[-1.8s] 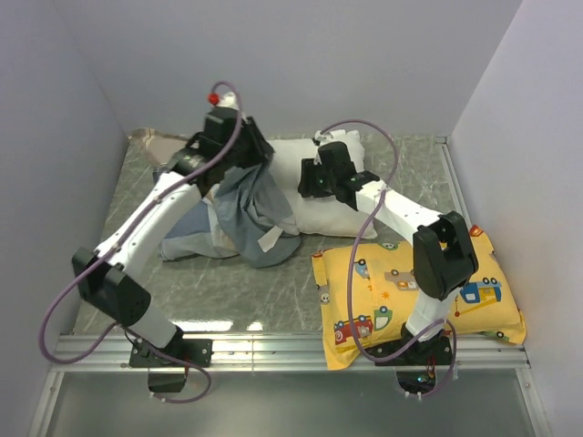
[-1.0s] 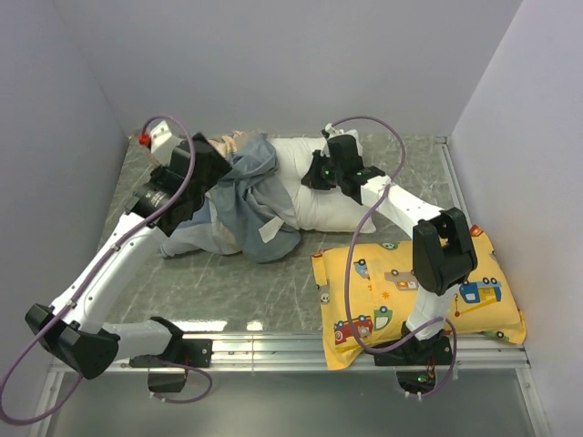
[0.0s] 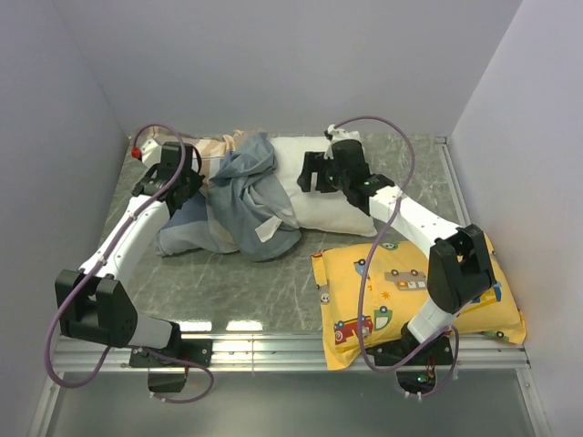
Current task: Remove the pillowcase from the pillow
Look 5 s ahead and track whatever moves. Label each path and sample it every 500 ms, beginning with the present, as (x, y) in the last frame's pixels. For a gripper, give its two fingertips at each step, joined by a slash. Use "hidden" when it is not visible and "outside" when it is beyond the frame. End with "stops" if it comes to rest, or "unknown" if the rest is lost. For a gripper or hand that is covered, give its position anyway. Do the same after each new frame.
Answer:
white pillow: (278, 188) (277, 183) (287, 181) (291, 180) (291, 179) (291, 179) (291, 179) (291, 179) (292, 179) (293, 176) (293, 173)
blue-grey patterned pillowcase: (225, 198) (226, 189) (231, 186) (235, 183) (237, 183) (237, 183) (238, 181) (239, 180) (239, 179) (240, 176) (245, 172)
robot's left gripper: (196, 182)/(196, 182) (183, 160)/(183, 160) (165, 152)/(165, 152) (193, 165)/(213, 150) (175, 211)/(193, 193) (191, 241)/(207, 223) (210, 231)/(212, 229) (225, 234)/(241, 226) (229, 229)/(249, 221) (242, 217)/(243, 217) (214, 211)/(214, 211)
robot's right gripper: (298, 181)/(321, 180) (309, 176)/(309, 176) (338, 174)/(338, 174) (333, 179)/(333, 179) (332, 178)/(332, 178) stops

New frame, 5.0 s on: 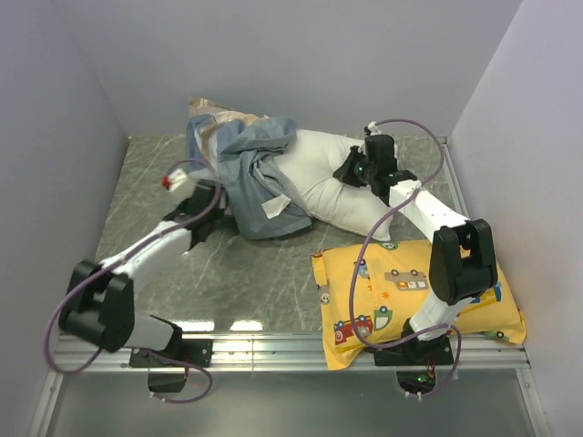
white pillow: (293, 173) (316, 176) (315, 176) (315, 176) (313, 177) (308, 182) (306, 183) (308, 177) (325, 187) (311, 183) (310, 183)
blue-grey patterned pillowcase: (245, 172) (263, 184) (262, 184) (262, 184) (237, 179) (226, 192) (226, 192) (223, 182) (223, 179) (244, 190) (245, 191)
robot's left gripper: (208, 211)/(208, 211) (178, 221)/(178, 221) (227, 227)/(247, 217) (249, 217)/(250, 216) (159, 202)/(159, 202) (162, 211)/(162, 211) (170, 209)/(170, 209) (163, 193)/(163, 193) (133, 136)/(137, 131) (175, 160)/(199, 144) (226, 217)/(250, 206)
robot's right gripper: (336, 175)/(336, 175) (359, 171)/(359, 171) (355, 173)/(355, 173) (355, 173)/(355, 173) (363, 169)/(363, 169) (335, 170)/(353, 173) (280, 216)/(304, 199) (297, 191)/(297, 191) (311, 140)/(311, 140) (299, 155)/(299, 155) (297, 155)/(300, 155)

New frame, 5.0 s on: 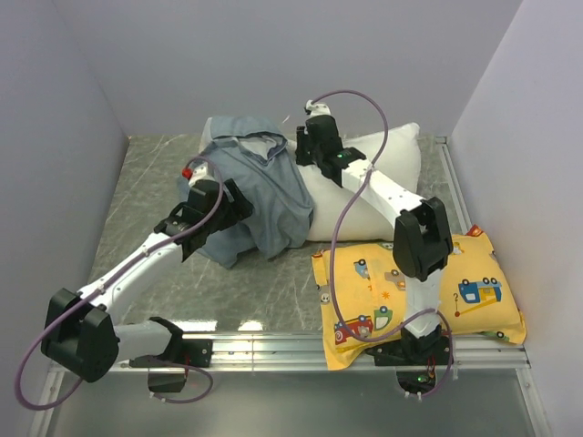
white pillow: (310, 183) (310, 183) (308, 181) (305, 181) (303, 180) (319, 172) (327, 170) (328, 170) (328, 171) (333, 180) (347, 180)
blue-grey patterned pillowcase: (245, 191) (244, 188) (237, 186) (219, 190) (219, 189) (222, 185) (234, 190) (234, 194) (232, 196) (233, 194) (236, 201)
robot's left gripper: (228, 217)/(251, 205) (234, 203)/(234, 203) (175, 196)/(175, 196) (165, 205)/(165, 205) (173, 202)/(173, 202) (166, 187)/(166, 187) (180, 173)/(194, 158) (259, 199)/(287, 193) (260, 206)/(260, 206) (222, 204)/(223, 203) (220, 209)/(220, 209)
robot's right gripper: (295, 155)/(303, 154) (305, 168)/(330, 164) (317, 171)/(323, 171) (307, 174)/(328, 173) (262, 201)/(285, 187) (304, 181)/(304, 181) (317, 179)/(317, 179) (313, 179)/(313, 179) (311, 182)/(311, 182) (318, 177)/(318, 177) (333, 173)/(333, 173)

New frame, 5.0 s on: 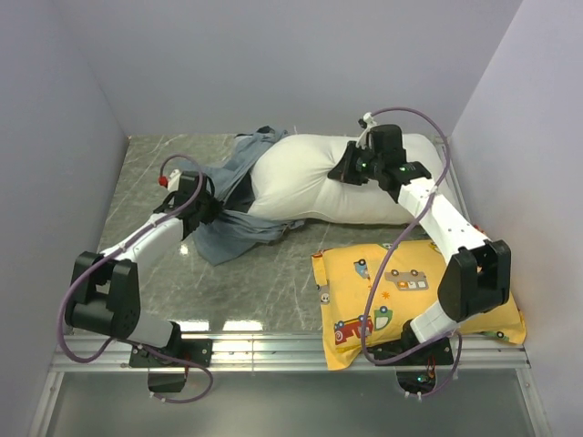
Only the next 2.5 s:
white pillow: (347, 179) (353, 184) (344, 168) (319, 181) (311, 187) (308, 189)
blue-grey patterned pillowcase: (236, 200) (240, 217) (244, 217) (244, 220) (240, 222) (240, 222)
robot's left gripper: (221, 207)/(221, 207) (209, 224)/(209, 224) (215, 225)/(215, 225) (219, 215)/(224, 211) (196, 197)/(210, 187) (202, 195)/(220, 186)
robot's right gripper: (331, 174)/(331, 174) (355, 156)/(355, 156) (354, 137)/(354, 137) (296, 154)/(296, 154) (283, 188)/(284, 188) (301, 174)/(320, 172)

